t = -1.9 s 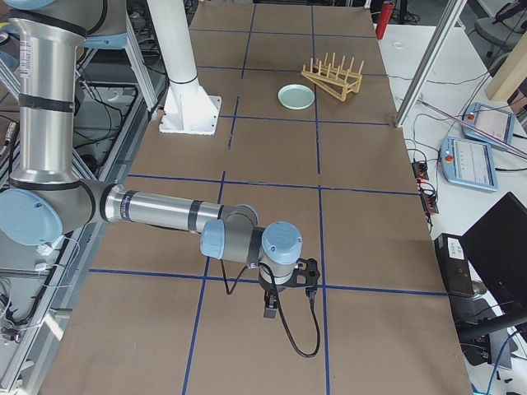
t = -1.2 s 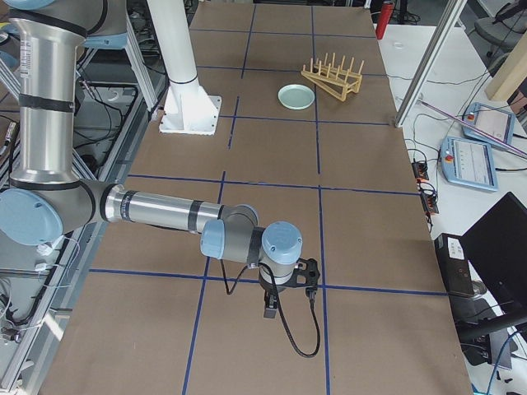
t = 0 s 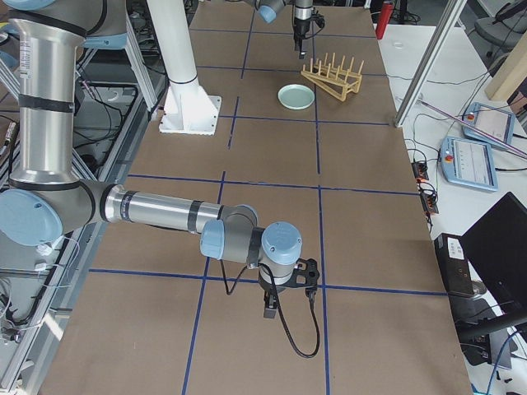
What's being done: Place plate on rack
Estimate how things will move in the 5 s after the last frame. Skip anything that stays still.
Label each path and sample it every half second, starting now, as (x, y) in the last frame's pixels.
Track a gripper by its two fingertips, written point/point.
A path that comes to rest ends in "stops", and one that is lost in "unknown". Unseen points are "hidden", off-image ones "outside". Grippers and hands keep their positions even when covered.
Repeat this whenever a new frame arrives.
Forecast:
pale green plate: (296, 96) (296, 96) (296, 96) (296, 96) (296, 96) (297, 96) (301, 91) (305, 85) (321, 66) (338, 45) (351, 33)
right gripper: (302, 58)/(297, 51) (304, 81)/(301, 73) (303, 92)/(301, 84) (301, 101)/(300, 93) (299, 110)/(299, 101) (297, 111)/(297, 105) (303, 101)/(303, 97) (309, 92)/(309, 88) (326, 64)/(326, 62) (346, 33)/(347, 31) (359, 15)/(361, 13)

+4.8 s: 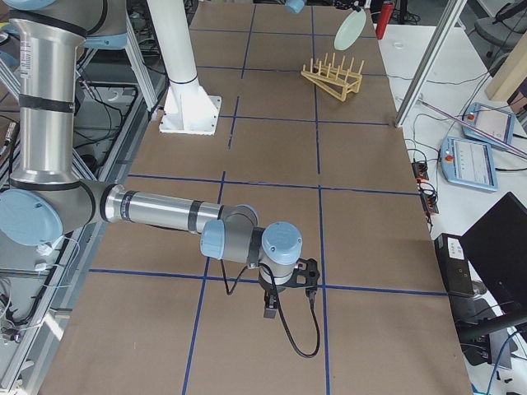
pale green plate: (350, 30) (352, 39) (354, 45) (354, 49) (353, 54) (352, 58) (352, 61) (351, 64) stops
right gripper: (359, 12)/(361, 10) (359, 21)/(361, 19) (359, 28)/(361, 26) (359, 33)/(361, 31) (358, 39)/(360, 36) (355, 41)/(359, 38) (351, 42)/(358, 37) (347, 43)/(357, 36) outside outside outside

